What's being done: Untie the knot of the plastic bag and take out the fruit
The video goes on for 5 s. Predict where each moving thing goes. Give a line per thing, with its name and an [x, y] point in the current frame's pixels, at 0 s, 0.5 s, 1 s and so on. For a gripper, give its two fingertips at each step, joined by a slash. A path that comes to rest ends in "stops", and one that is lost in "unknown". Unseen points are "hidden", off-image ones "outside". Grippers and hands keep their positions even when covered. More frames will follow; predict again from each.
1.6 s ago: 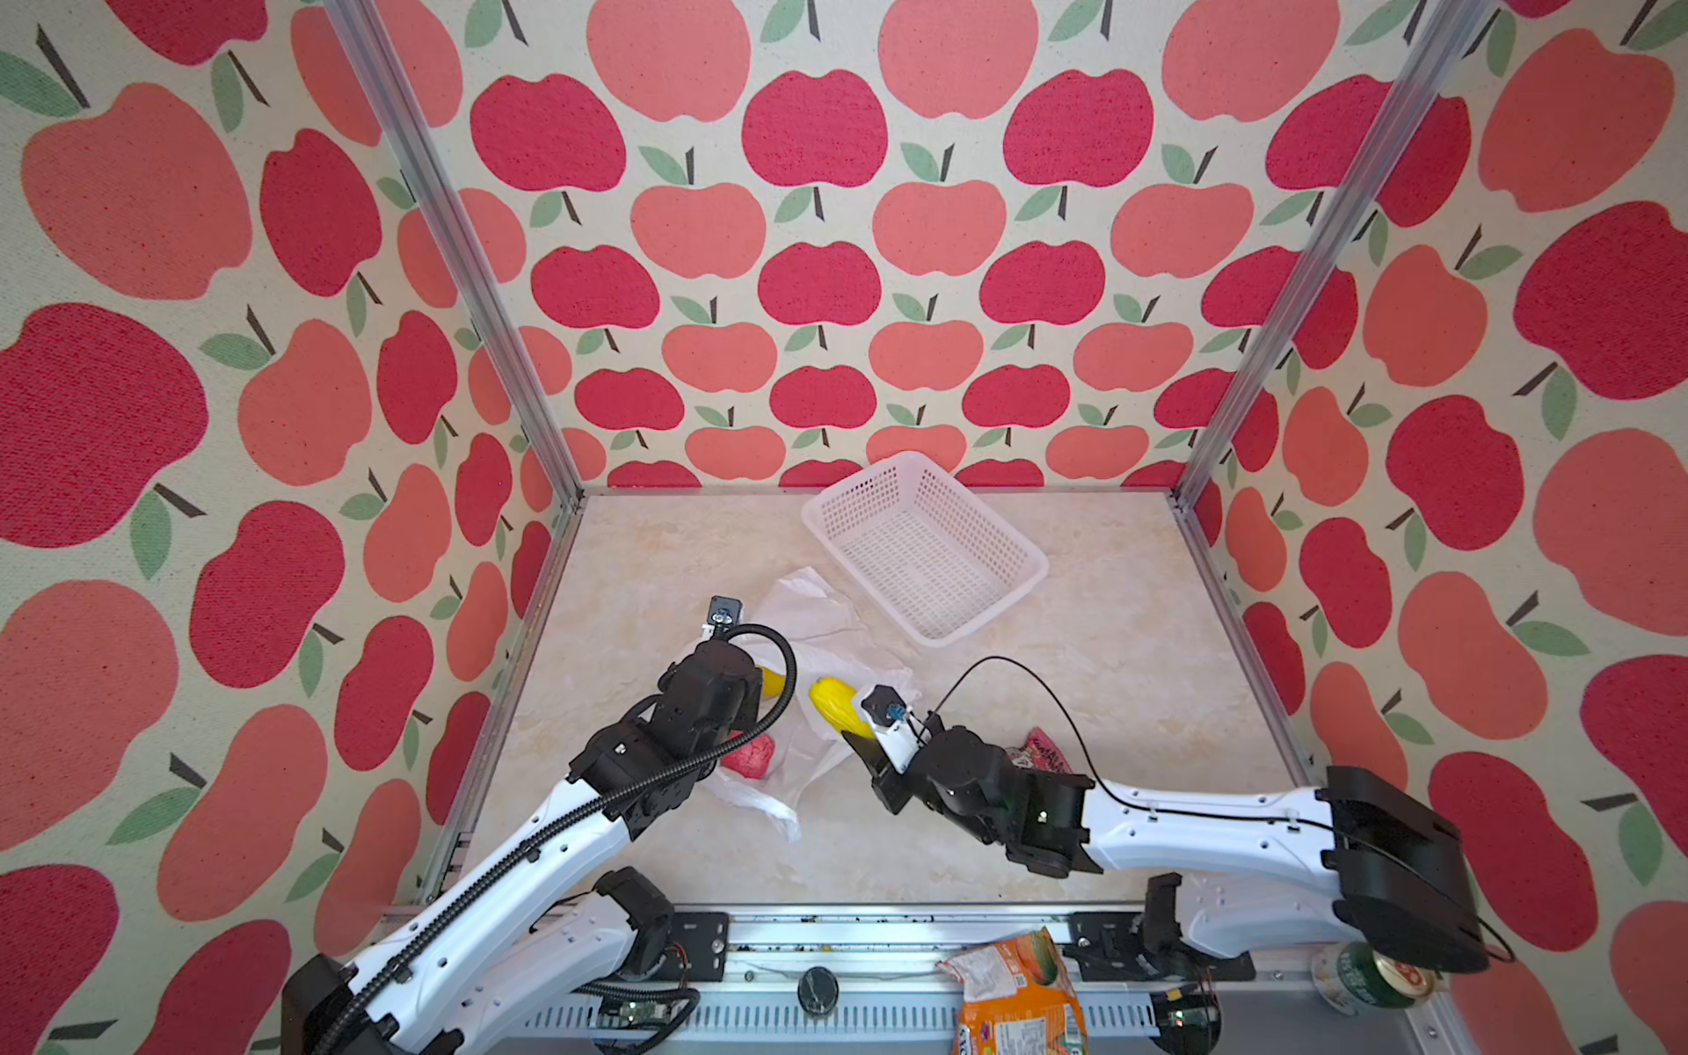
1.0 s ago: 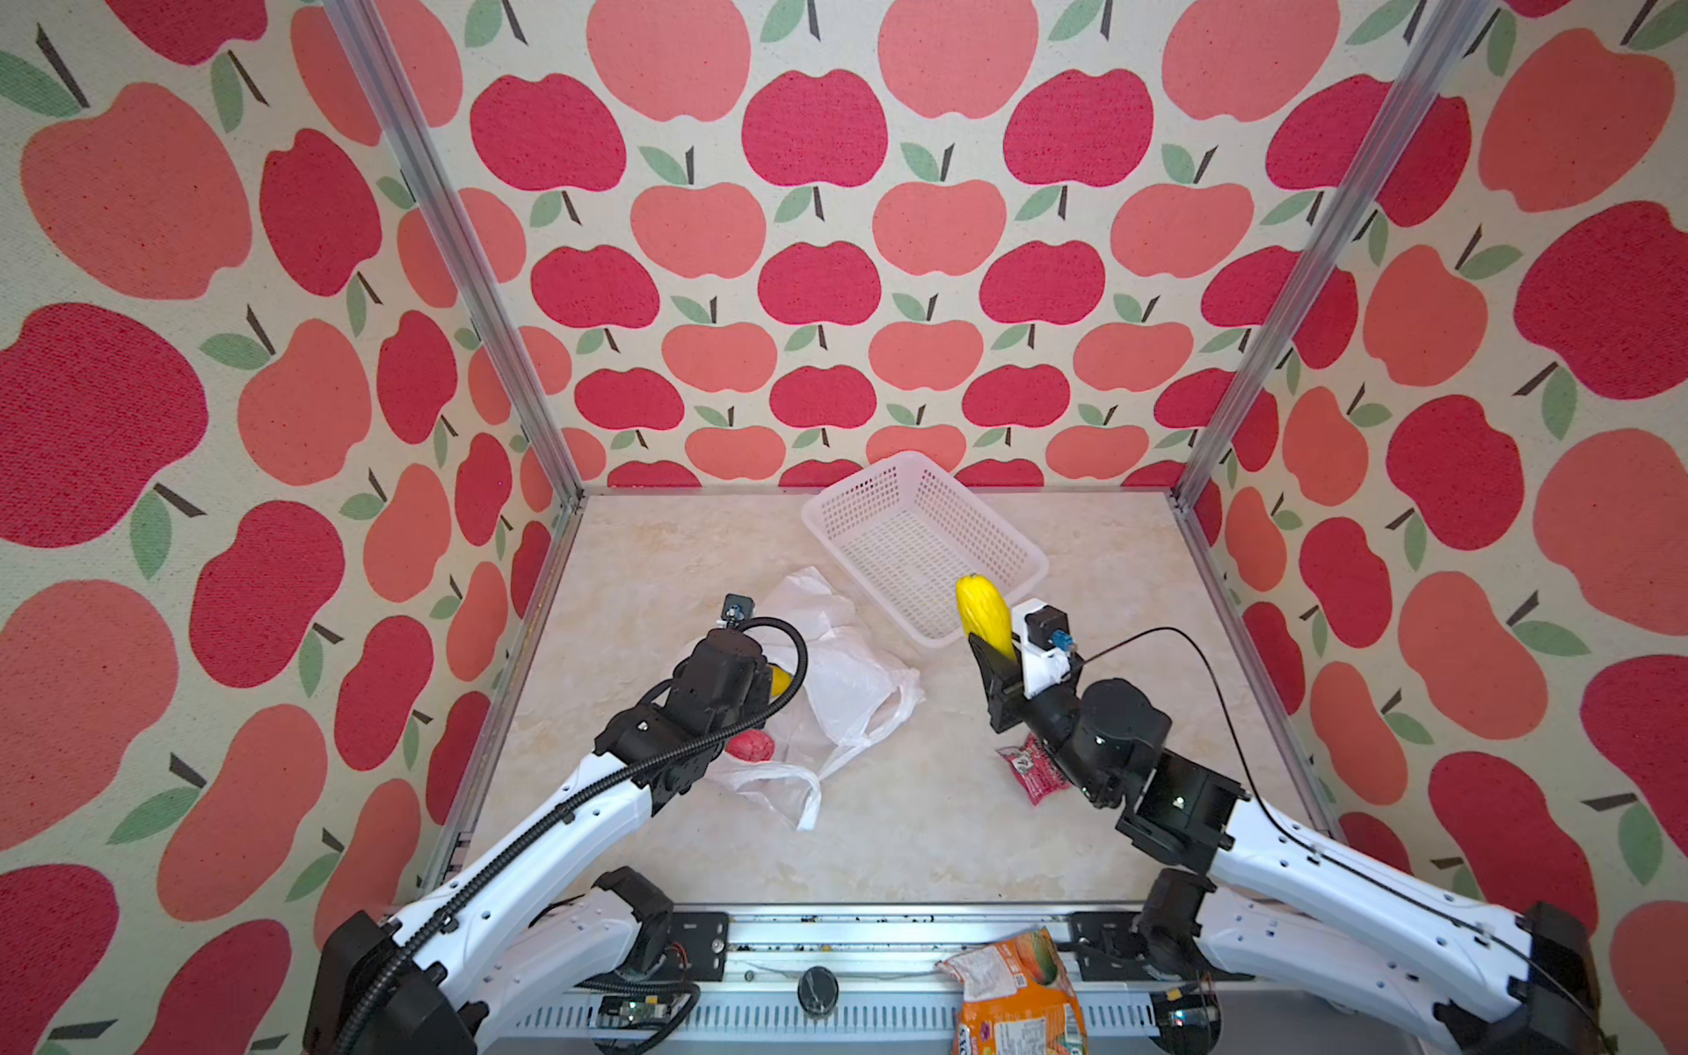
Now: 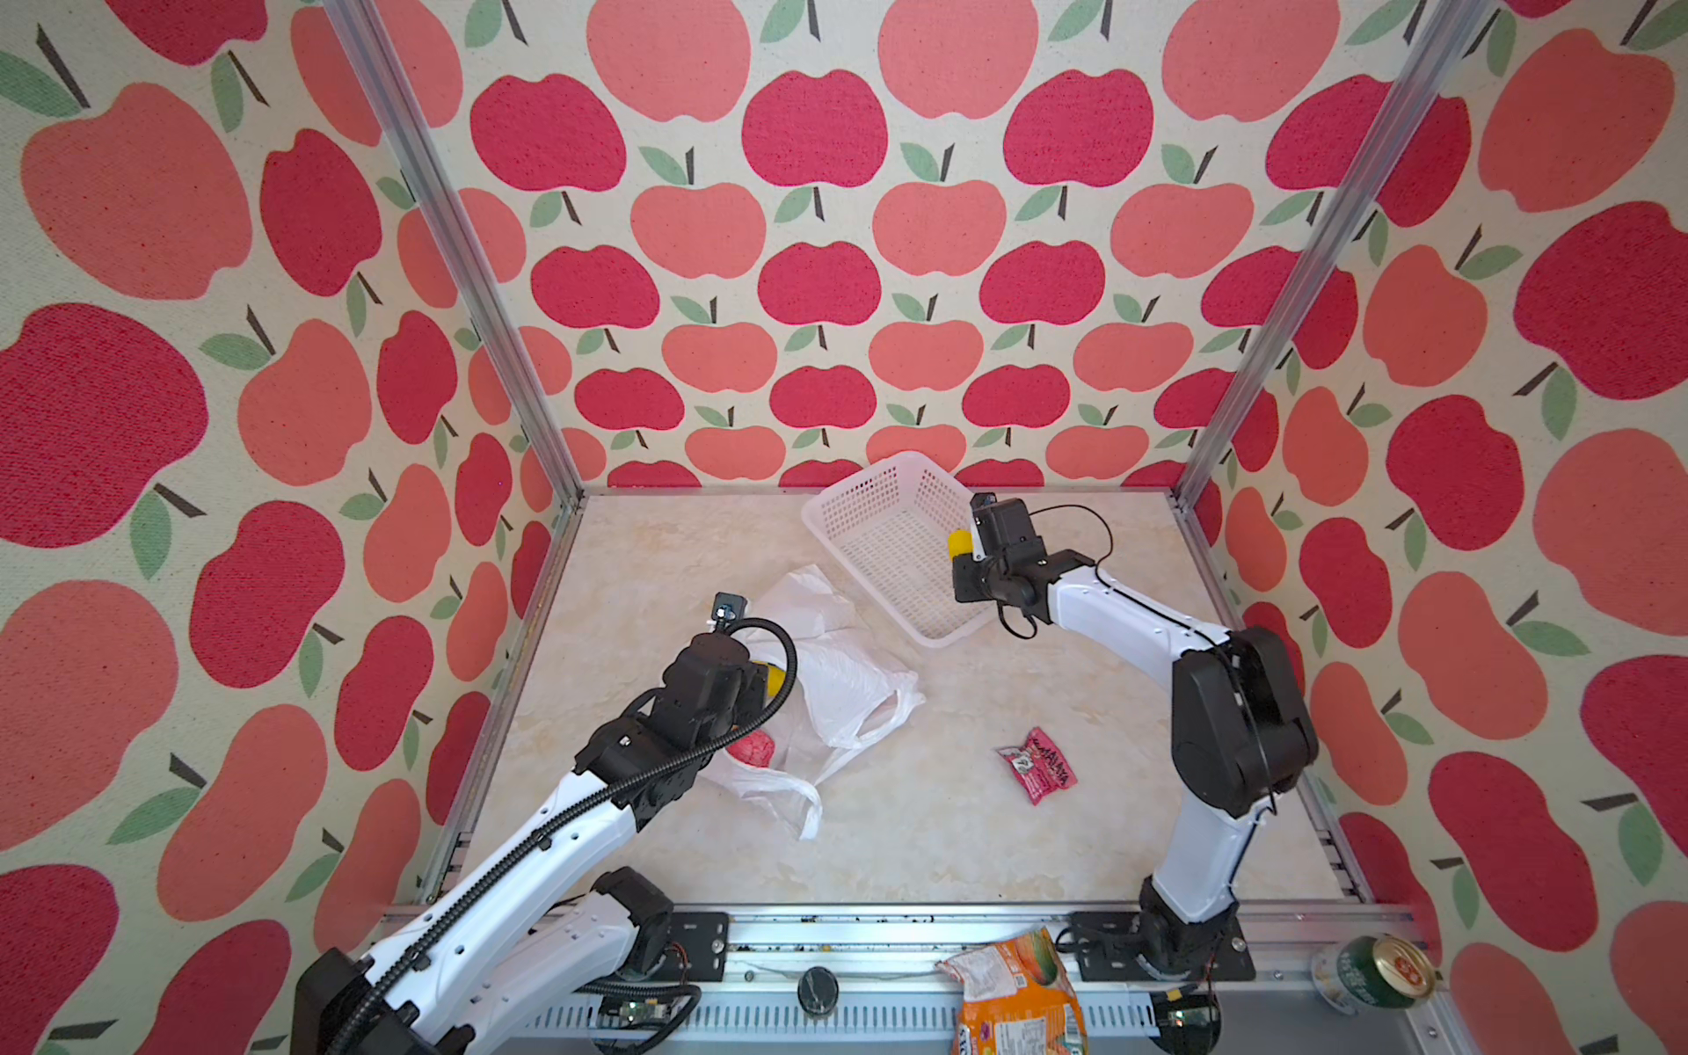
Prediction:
white plastic basket: [923, 546] [944, 566] [965, 586] [973, 591] stops
long yellow fruit: [960, 554] [978, 582] [997, 609] [1008, 615] [1018, 625] stops
right gripper: [952, 564]/[981, 557] [969, 592]/[998, 583] [986, 620]/[1016, 609] [994, 620]/[1023, 612] [1000, 620]/[1037, 609] [968, 633]/[1021, 620] [836, 731]/[870, 702] [805, 725]/[834, 696] [786, 737]/[814, 707] [768, 749]/[795, 718] [745, 759]/[772, 724]

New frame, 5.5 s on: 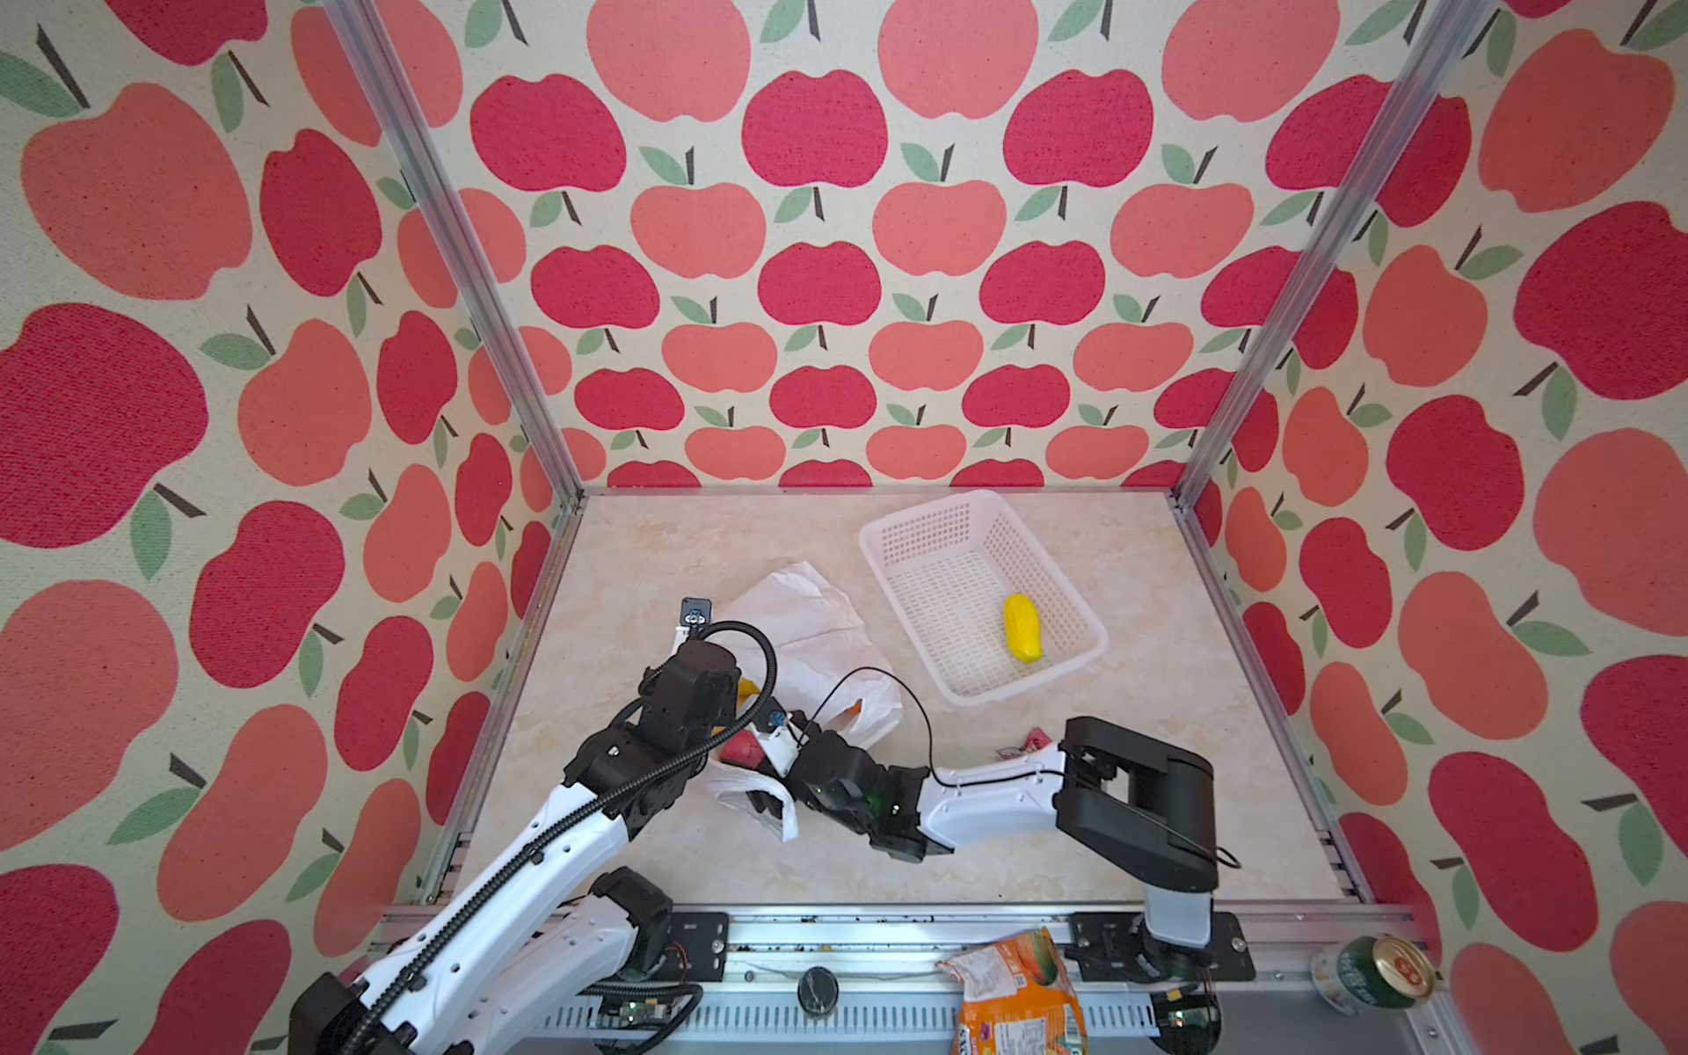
red fruit: [741, 746] hidden hidden hidden hidden [762, 754] [775, 752] [876, 676] [974, 621] [976, 633] [978, 646]
right gripper: [741, 765]/[770, 728] [720, 772]/[748, 735] [709, 770]/[735, 734] [703, 761]/[730, 728] [699, 755]/[726, 723] [746, 767]/[774, 737] [761, 770]/[790, 741] [858, 688]/[895, 669] [955, 631]/[995, 621] [960, 638]/[997, 628] [947, 646]/[991, 633]

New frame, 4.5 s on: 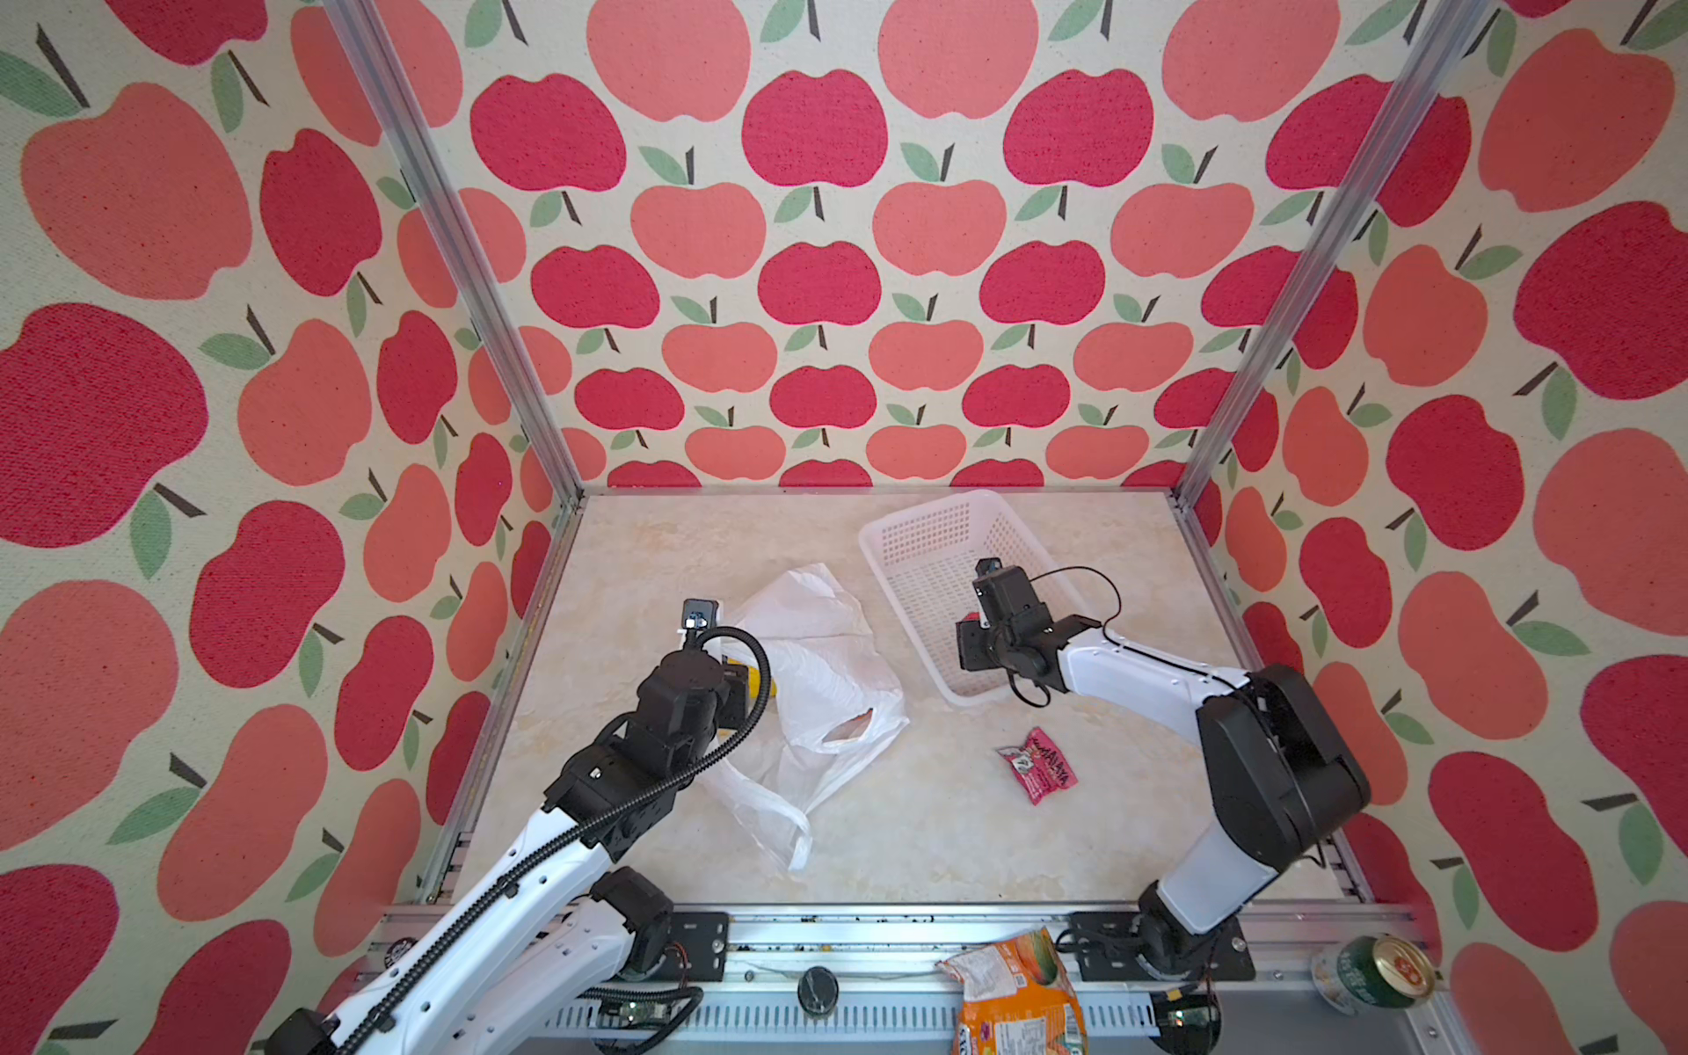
red fruit: [976, 633] [978, 646] [980, 659] stops
right gripper: [960, 638]/[997, 628] [947, 646]/[991, 633] [934, 654]/[985, 638] [873, 696]/[918, 667] [781, 732]/[812, 703] [739, 751]/[767, 722] [726, 808]/[753, 773] [729, 783]/[757, 751] [741, 747]/[772, 716] [757, 740]/[790, 709] [773, 739]/[808, 708]

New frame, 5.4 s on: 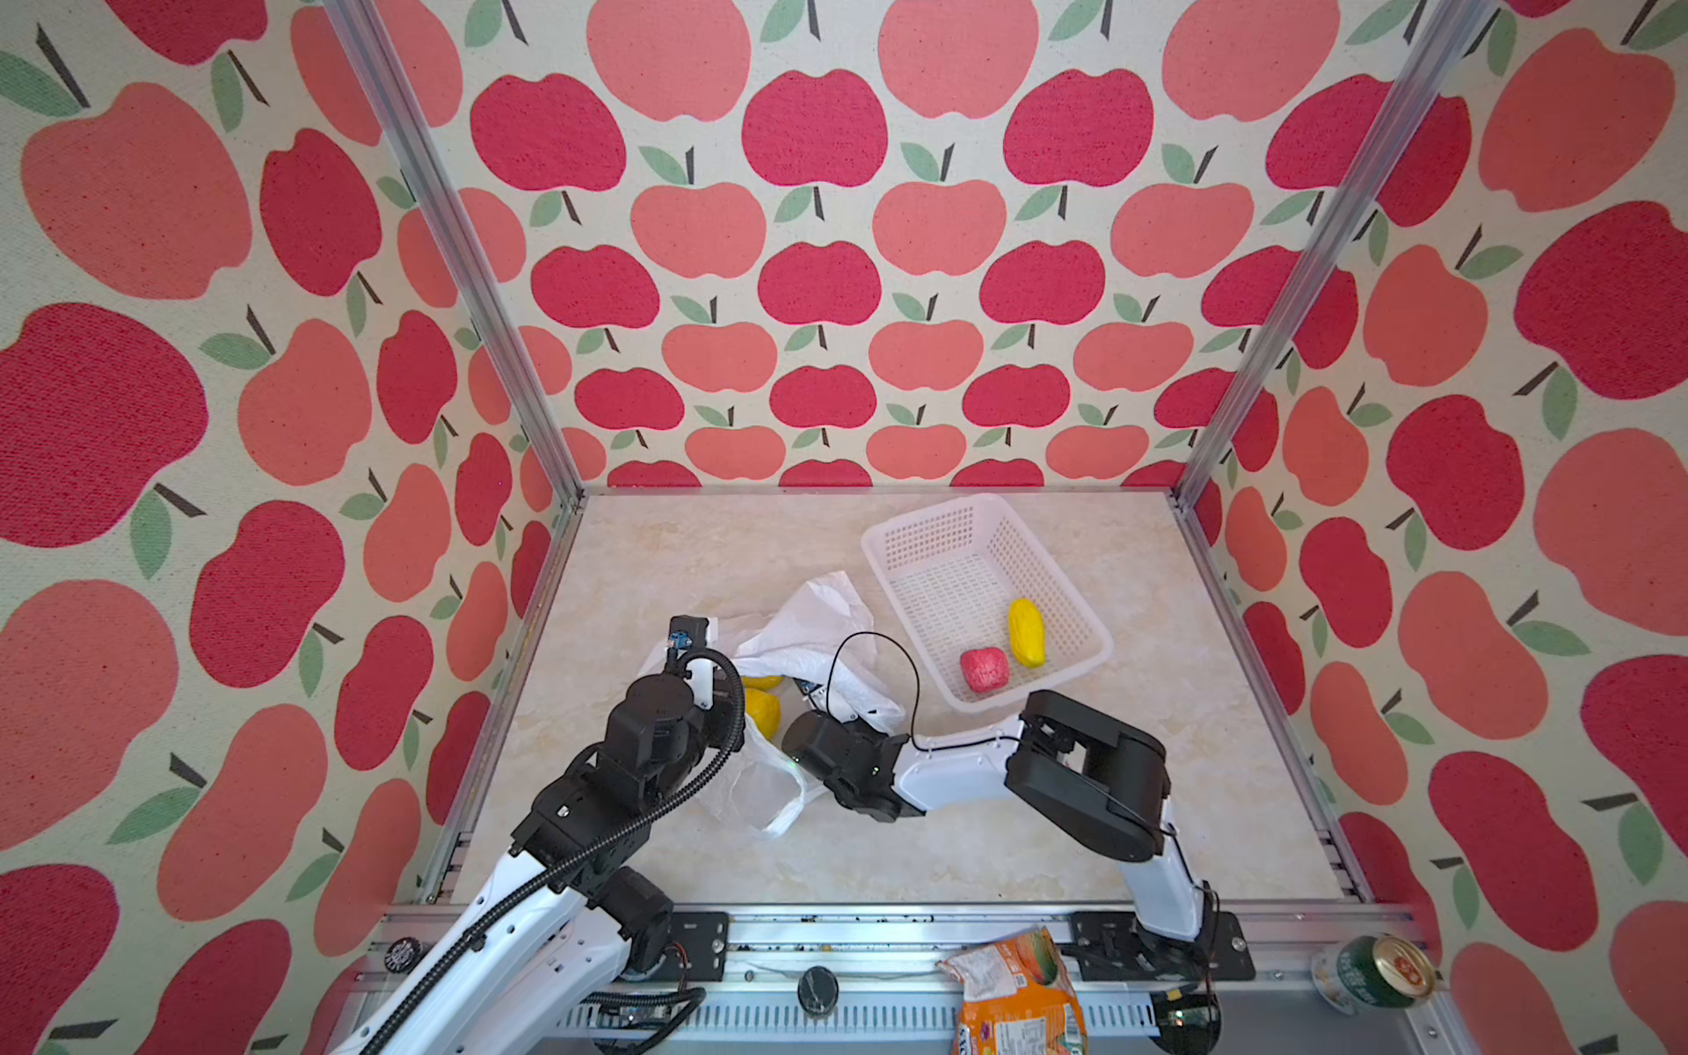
orange: hidden hidden [805, 746] [914, 677] [994, 642] [995, 635] [991, 627] hidden [1002, 646] stops
right gripper: [786, 738]/[823, 707] [782, 766]/[817, 735] [785, 768]/[821, 736] [885, 689]/[937, 668] [971, 653]/[1016, 639] [972, 645]/[1016, 632] [964, 636]/[1012, 623] [964, 632]/[1017, 619] [972, 630]/[1026, 618] [894, 705]/[936, 687] [789, 815]/[820, 783]

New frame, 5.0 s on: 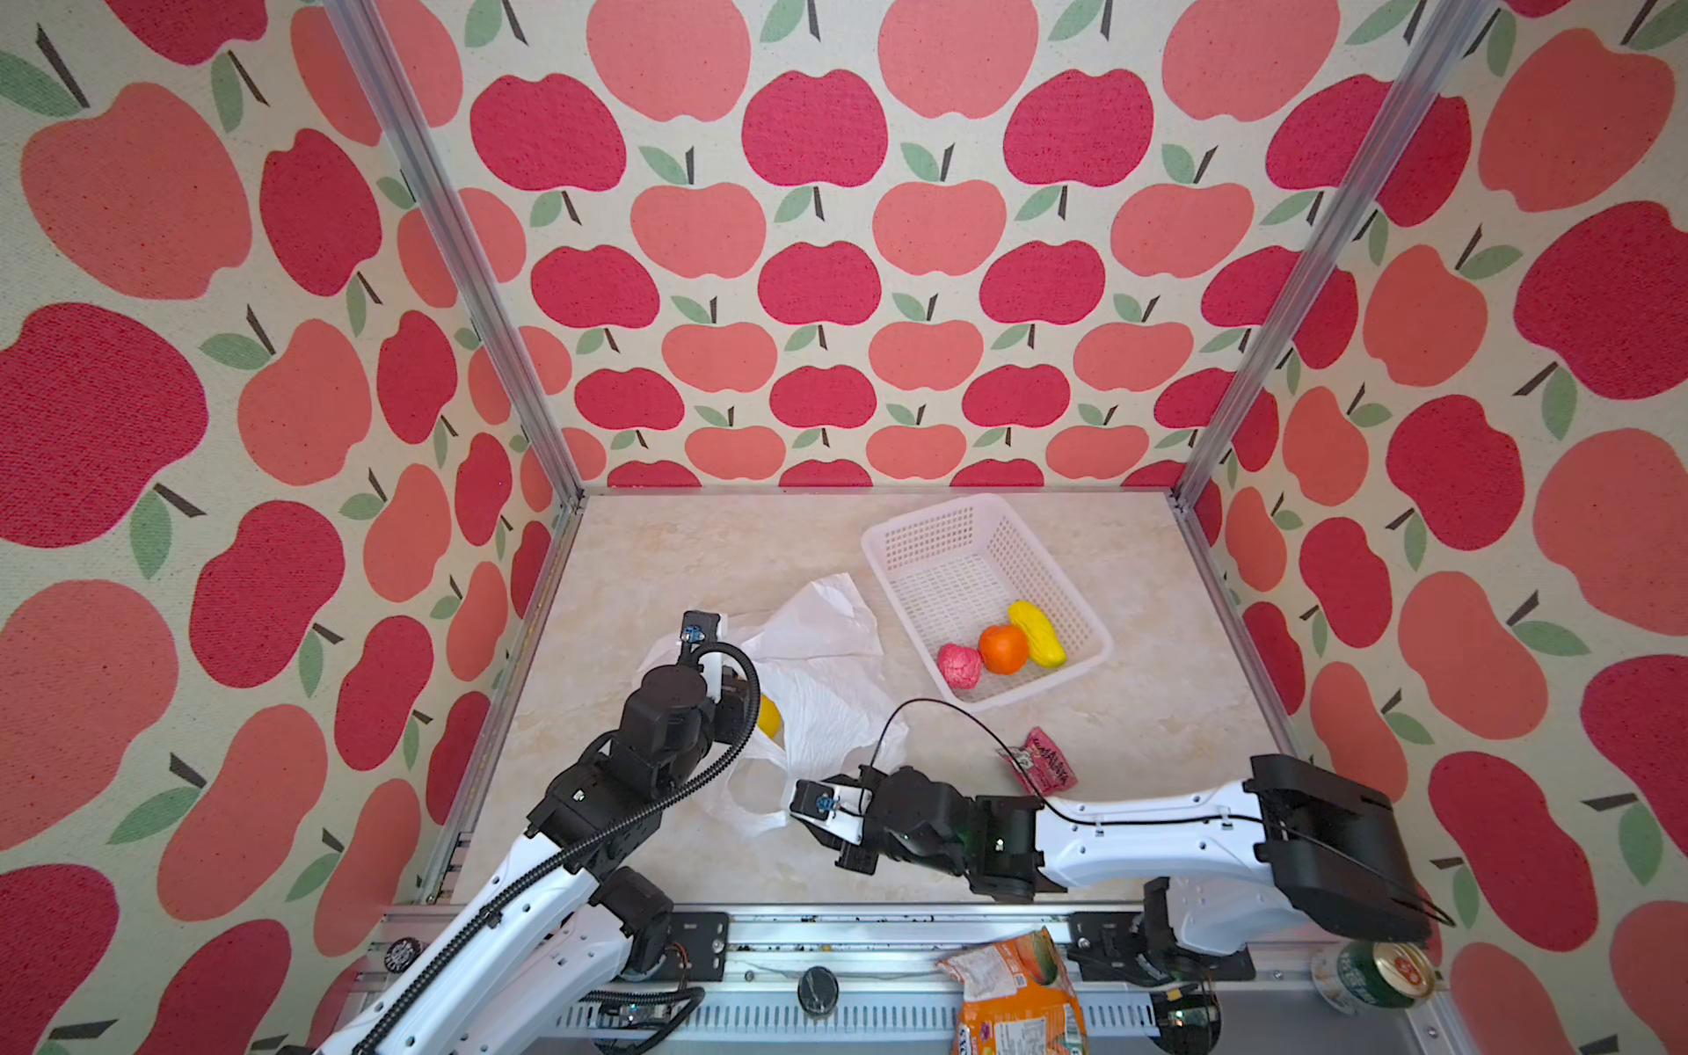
round yellow lemon: [762, 715] [762, 713] [762, 712] [762, 723] hidden hidden [815, 723] [846, 704] [939, 672] [1014, 641] [1001, 617]
right gripper: [789, 815]/[820, 783] [830, 835]/[863, 801] [836, 855]/[865, 823] [783, 781]/[807, 746] [761, 768]/[781, 727] [761, 759]/[784, 721] [787, 745]/[816, 713] [827, 720]/[864, 693] [908, 684]/[962, 665] [980, 650]/[1040, 639] [974, 628]/[1021, 615]

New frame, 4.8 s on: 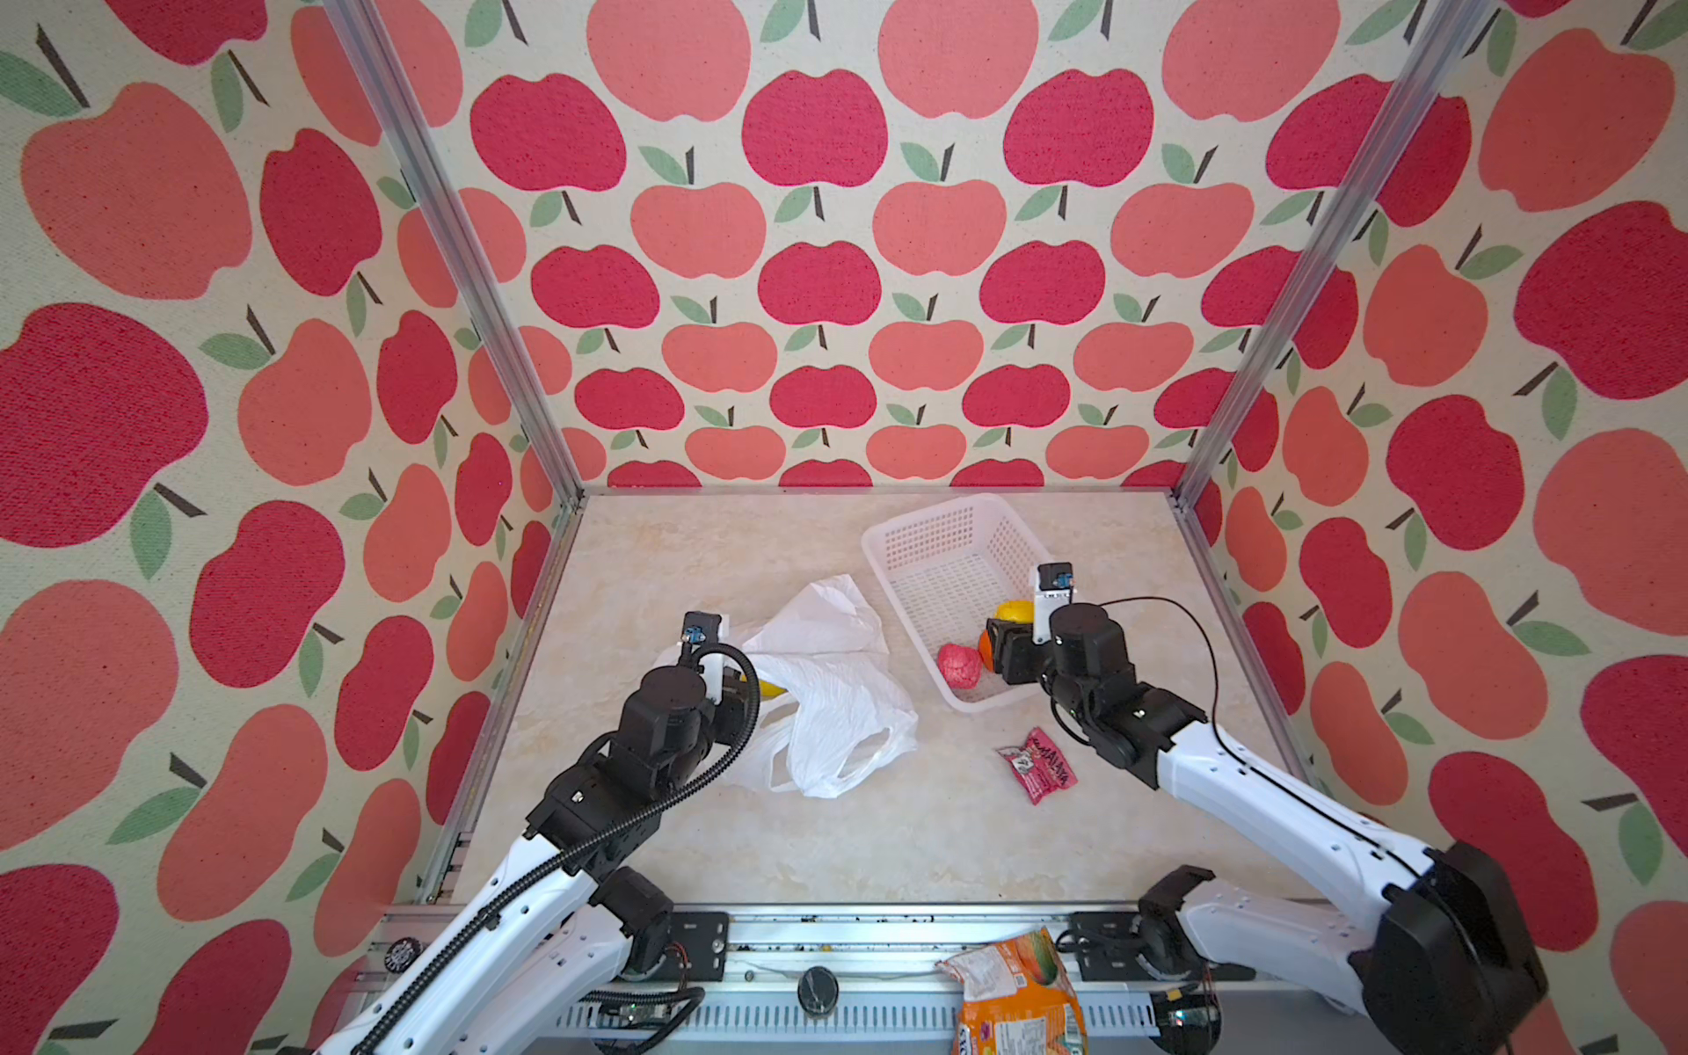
round yellow lemon: [1016, 622] [979, 609] hidden hidden hidden hidden [923, 633] stops
right gripper: [989, 633]/[1037, 620] [952, 620]/[997, 607] [937, 617]/[980, 604] [914, 620]/[960, 607] [897, 624]/[948, 610] [879, 662]/[930, 640] [832, 726]/[878, 691] [783, 750]/[820, 715] [775, 729]/[806, 698] [814, 730]/[843, 697] [808, 741]/[840, 705]

